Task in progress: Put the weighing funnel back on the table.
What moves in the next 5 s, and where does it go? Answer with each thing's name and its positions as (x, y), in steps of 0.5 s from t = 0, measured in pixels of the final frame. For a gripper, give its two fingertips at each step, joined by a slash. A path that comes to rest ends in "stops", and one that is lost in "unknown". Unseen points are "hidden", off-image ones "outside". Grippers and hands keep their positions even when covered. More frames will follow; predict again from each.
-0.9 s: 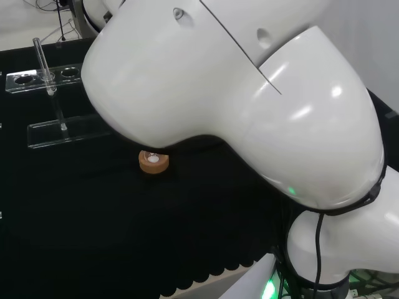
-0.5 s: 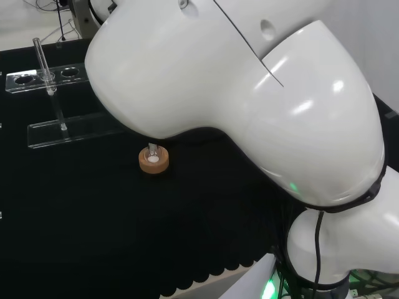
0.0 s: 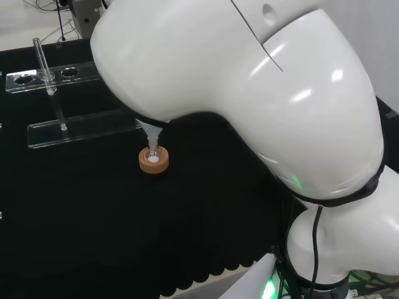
clear glass weighing funnel: hidden hidden (195, 77) (196, 84) (197, 93) (196, 105) (195, 115) (194, 120) (194, 122) (191, 125) (191, 127)
robot gripper: (197, 88)/(193, 77) (204, 82)/(201, 72) (207, 82)/(203, 72) (208, 90)/(204, 79) (209, 99)/(205, 88) (207, 111)/(204, 100) (206, 121)/(203, 110) (204, 125)/(200, 115) (204, 126)/(200, 116) (201, 129)/(197, 119) (200, 131)/(197, 120)

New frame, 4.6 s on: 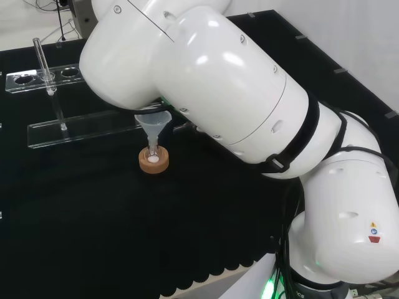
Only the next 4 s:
robot gripper: (200, 130)/(196, 120) (200, 131)/(197, 120) (201, 132)/(197, 121) (201, 133)/(197, 122) (201, 133)/(197, 123) (202, 134)/(198, 123) (203, 135)/(198, 121) (202, 130)/(195, 113) (199, 121)/(192, 103)

